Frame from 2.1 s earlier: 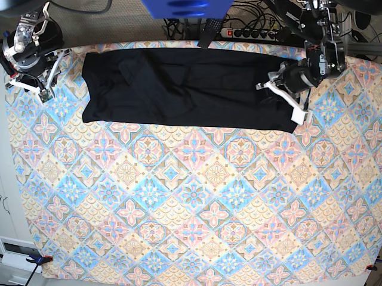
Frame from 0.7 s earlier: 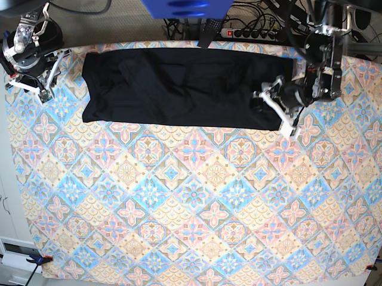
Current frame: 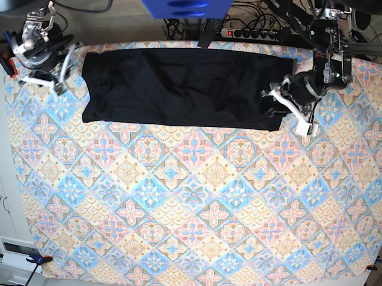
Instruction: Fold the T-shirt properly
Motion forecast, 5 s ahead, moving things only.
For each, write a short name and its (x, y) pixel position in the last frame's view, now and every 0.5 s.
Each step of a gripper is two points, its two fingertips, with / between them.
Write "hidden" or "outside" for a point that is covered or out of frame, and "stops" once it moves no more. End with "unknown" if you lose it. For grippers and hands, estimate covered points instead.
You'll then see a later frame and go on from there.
black T-shirt: (186, 88) (183, 87) (180, 86) (177, 85) (177, 85) (177, 85) (177, 85) (177, 85) (177, 85) (178, 84) (172, 89)
robot's left gripper: (272, 109)/(261, 108) (271, 95)/(260, 93) (256, 99)/(245, 99) (265, 83)/(253, 81) (269, 85)/(257, 83) (269, 85)/(257, 82) (269, 85)/(257, 83) (267, 85)/(259, 84) (267, 85)/(259, 84) (267, 85)/(259, 84) (277, 93)/(269, 93)
robot's right gripper: (66, 68)/(57, 73) (85, 78)/(76, 82) (82, 67)/(72, 73) (100, 79)/(85, 85) (102, 81)/(88, 85) (103, 85)/(86, 89) (83, 91)/(65, 93) (87, 88)/(70, 89) (101, 86)/(84, 89) (110, 80)/(98, 83) (96, 93)/(95, 93)

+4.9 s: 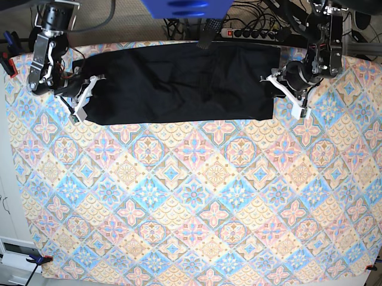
black T-shirt: (178, 84) (159, 99) (159, 98) (159, 98) (158, 98) (161, 98) (175, 99) (190, 100) (198, 101) (193, 108) (190, 108)
robot's left gripper: (275, 92)/(266, 91) (276, 98)/(268, 98) (234, 125)/(226, 124) (215, 135)/(207, 133) (214, 105)/(206, 101) (195, 129)/(187, 125) (263, 143)/(254, 143) (271, 95)/(262, 93) (253, 85)/(245, 83) (236, 103)/(228, 101) (239, 104)/(231, 103)
robot's right gripper: (101, 86)/(100, 87) (73, 113)/(72, 113) (79, 102)/(78, 102) (82, 104)/(81, 105) (81, 105)/(79, 105) (80, 105)/(79, 106) (104, 114)/(103, 115) (149, 96)/(147, 98) (184, 102)/(183, 104) (199, 108)/(199, 110) (213, 95)/(212, 97)

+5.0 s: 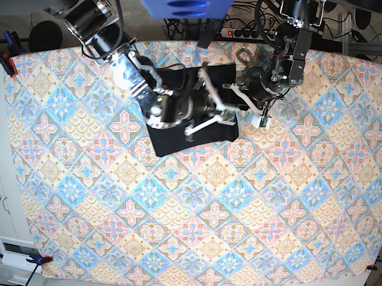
black T-shirt: (190, 108) (190, 108) (189, 108) (189, 108) (189, 108) (192, 106) (193, 105) (193, 106) (193, 110) (181, 113) (170, 119)
robot's left gripper: (239, 104)/(231, 103) (240, 101)/(232, 100) (255, 86)/(246, 83) (184, 107)/(175, 104) (206, 102)/(198, 99) (259, 99)/(251, 96) (221, 67)/(213, 62) (230, 65)/(223, 60) (240, 94)/(233, 89) (227, 128)/(219, 123) (192, 154)/(184, 150)
robot's right gripper: (213, 95)/(212, 97) (215, 98)/(211, 115) (156, 143)/(144, 156) (105, 153)/(104, 153) (100, 147)/(100, 148) (133, 135)/(133, 136) (167, 138)/(167, 139) (180, 160)/(180, 161) (165, 134)/(165, 135) (125, 125)/(125, 125) (114, 98)/(113, 98)

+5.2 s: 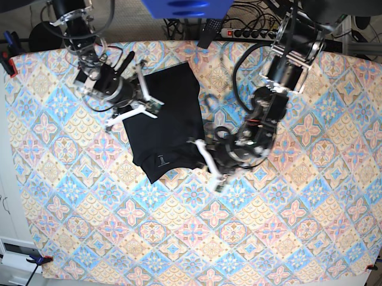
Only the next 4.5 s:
black T-shirt: (165, 122) (162, 123) (159, 124) (141, 131) (103, 141) (96, 141) stops
robot's left gripper: (209, 163)/(201, 160) (292, 139)/(284, 139) (290, 119)/(281, 119) (289, 117)/(280, 118) (289, 117)/(280, 117) (288, 106)/(279, 105) (305, 75)/(297, 74) (300, 25)/(298, 25) outside outside
robot's right gripper: (139, 103)/(139, 104) (191, 119)/(191, 119) (194, 111)/(194, 111) (158, 128)/(158, 128) (121, 142)/(121, 142) (107, 138)/(106, 138) (40, 81)/(39, 81) (42, 6)/(42, 6) outside outside

